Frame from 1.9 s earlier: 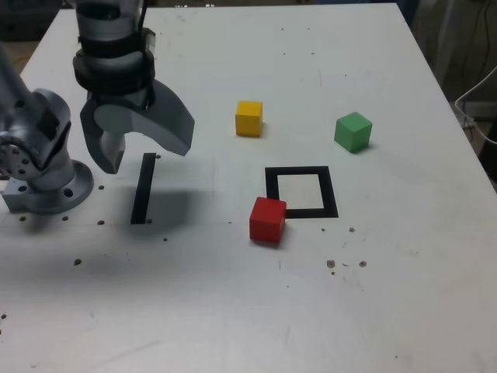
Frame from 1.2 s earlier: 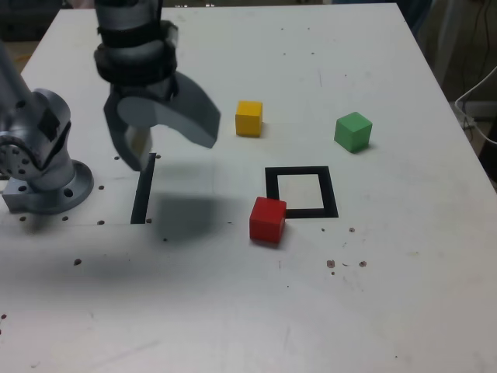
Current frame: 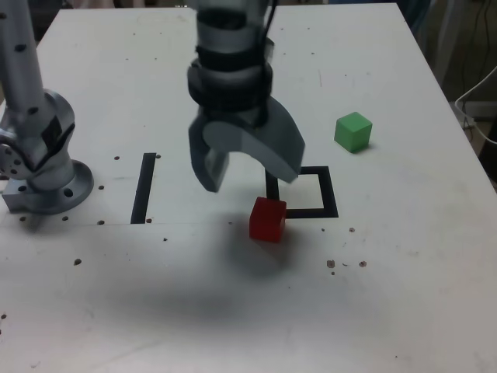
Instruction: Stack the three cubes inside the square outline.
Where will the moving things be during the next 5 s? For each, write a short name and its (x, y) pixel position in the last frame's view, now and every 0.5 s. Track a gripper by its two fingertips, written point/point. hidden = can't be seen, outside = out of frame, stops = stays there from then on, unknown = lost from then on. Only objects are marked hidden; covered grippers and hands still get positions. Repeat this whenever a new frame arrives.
red cube: (268, 220) (268, 220) (268, 220) (268, 220) (272, 219) (279, 206) (283, 176) (289, 173) (296, 177) (302, 180) (302, 181)
gripper: (294, 194)/(223, 181) (301, 225)/(233, 208) (295, 226)/(241, 213) (288, 251)/(244, 236) (285, 244)/(256, 235) (290, 234)/(266, 228) (296, 195)/(272, 190) (308, 196)/(285, 192) (311, 198)/(287, 194) (345, 206)/(286, 193) (350, 201)/(283, 187)

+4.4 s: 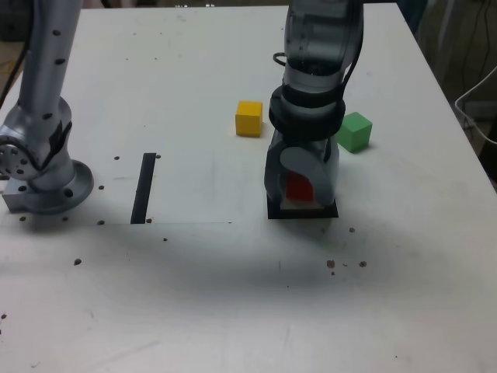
yellow cube: (249, 119) (249, 119) (249, 119) (249, 119) (249, 119) (249, 119) (249, 119) (251, 118) (255, 117) (255, 108) (271, 120)
gripper: (339, 205)/(287, 194) (350, 201)/(283, 187) (351, 200)/(283, 186) (337, 181)/(269, 168) (310, 132)/(246, 122) (277, 106)/(220, 98) (279, 130)/(227, 121) (268, 136)/(236, 130) (257, 129)/(244, 127) (253, 120)/(246, 119) (269, 131)/(260, 130)

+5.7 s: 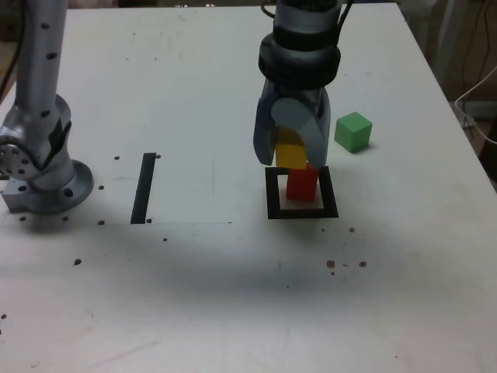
yellow cube: (291, 148) (295, 152) (303, 159) stops
gripper: (290, 159)/(280, 158) (293, 164)/(284, 162) (302, 172)/(291, 170) (311, 175)/(289, 171) (345, 179)/(285, 168) (352, 174)/(282, 161) (354, 174)/(284, 161) (346, 148)/(274, 137) (369, 113)/(298, 99) (385, 120)/(323, 94) (379, 141)/(327, 108)

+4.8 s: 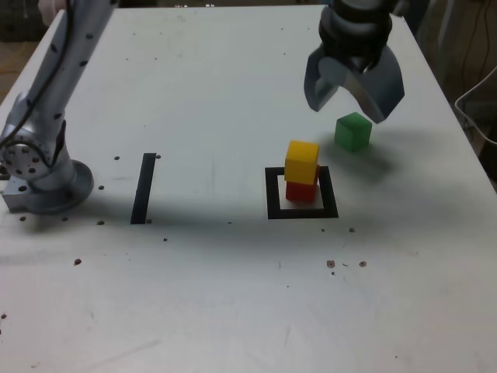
green cube: (353, 132) (353, 132) (351, 131) (347, 130) (339, 128) (335, 99) (316, 94) (306, 97) (302, 106) (300, 116) (303, 127)
gripper: (383, 135)/(328, 104) (378, 146)/(331, 114) (374, 145)/(337, 121) (353, 135)/(337, 124) (342, 130)/(335, 125) (343, 106)/(336, 101) (317, 94)/(308, 91) (305, 99)/(295, 96) (300, 108)/(290, 105) (301, 116)/(291, 113) (301, 126)/(291, 123)

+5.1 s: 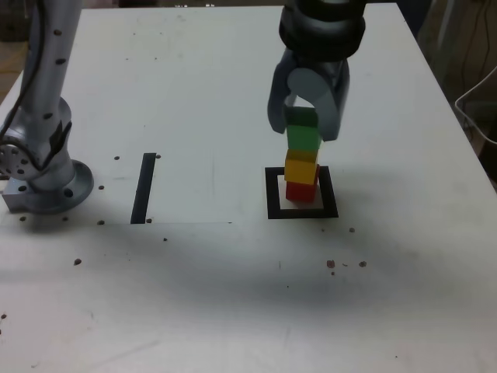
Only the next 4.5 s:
gripper: (306, 130)/(295, 126) (304, 134)/(292, 130) (300, 132)/(288, 128) (306, 136)/(288, 130) (324, 146)/(292, 136) (356, 147)/(288, 125) (352, 144)/(283, 121) (326, 135)/(253, 113) (279, 137)/(205, 120) (215, 156)/(146, 140)

